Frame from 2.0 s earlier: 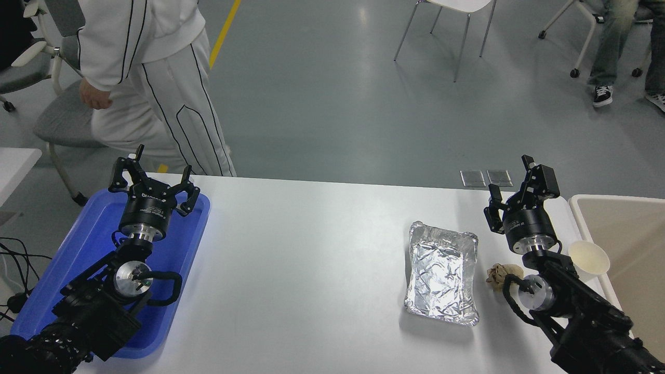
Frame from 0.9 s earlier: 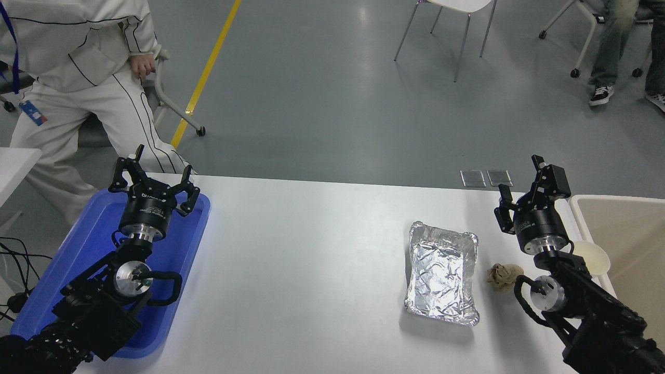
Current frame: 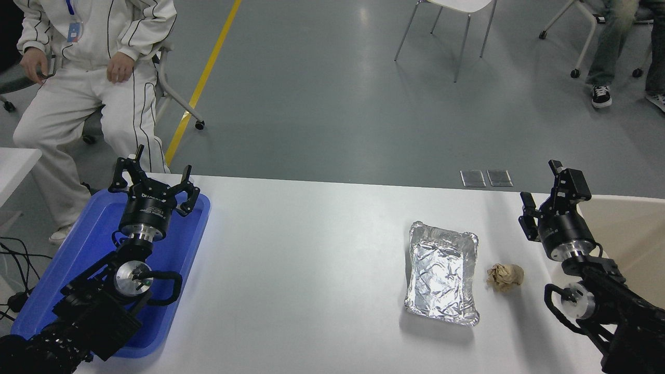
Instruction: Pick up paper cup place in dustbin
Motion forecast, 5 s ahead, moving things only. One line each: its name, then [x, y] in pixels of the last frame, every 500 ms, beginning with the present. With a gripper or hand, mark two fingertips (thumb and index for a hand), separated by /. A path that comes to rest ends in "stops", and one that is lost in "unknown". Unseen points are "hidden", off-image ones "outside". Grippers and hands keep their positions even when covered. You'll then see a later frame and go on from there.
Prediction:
human hand on the left: [46, 72]/[40, 82] [84, 77]/[85, 86] [75, 86]/[76, 96] [59, 102]/[60, 113] [50, 107]/[54, 117] [47, 115]/[53, 125] stops
human hand on the right: [109, 74]/[113, 82] [83, 72]/[85, 84] [73, 82]/[77, 94] [56, 99]/[60, 112] [38, 98]/[45, 110] [36, 107]/[45, 120] stops
robot's right gripper: [549, 162]/[522, 191] [539, 173]/[529, 205] [543, 177]/[548, 208] [536, 199]/[557, 226] [556, 202]/[594, 225] [604, 165]/[664, 170] [611, 140]/outside [626, 152]/outside [637, 201]/outside [610, 223]/[664, 231] [599, 246]/[650, 253]

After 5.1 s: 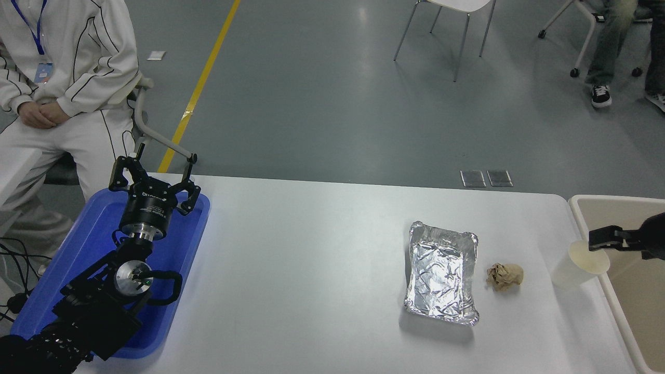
white paper cup: [580, 265] [580, 265] [579, 265] [577, 269] [583, 270] [588, 254] [599, 210] [617, 168] [641, 141] [664, 152] hidden
robot's right gripper: [594, 248]/[644, 255] [583, 253]/[630, 261] [588, 261]/[617, 267] [601, 275]/[601, 275] [606, 275]/[606, 275] [609, 262]/[609, 262] [621, 225]/[621, 225] [650, 164]/[650, 164] outside outside outside

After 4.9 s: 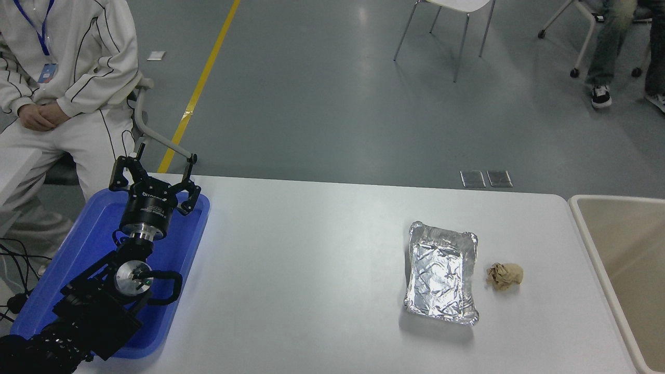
human hand on the left: [49, 118]/[54, 129] [54, 116]/[60, 125] [65, 118]/[71, 126] [82, 123]/[87, 130] [89, 126]/[95, 133] stops
human hand on the right: [40, 110]/[48, 124] [43, 107]/[52, 119] [54, 108]/[62, 119] [68, 113]/[75, 124] [75, 115]/[82, 127] stops
robot's right gripper: outside outside outside outside outside outside outside outside [653, 269]/outside [641, 246]/outside [625, 178]/outside

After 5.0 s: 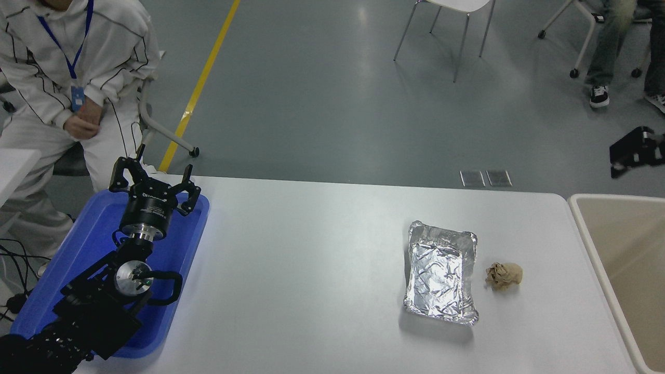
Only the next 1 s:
robot's right gripper: [626, 179]/outside [551, 156]/[613, 154] [519, 145]/[580, 138]

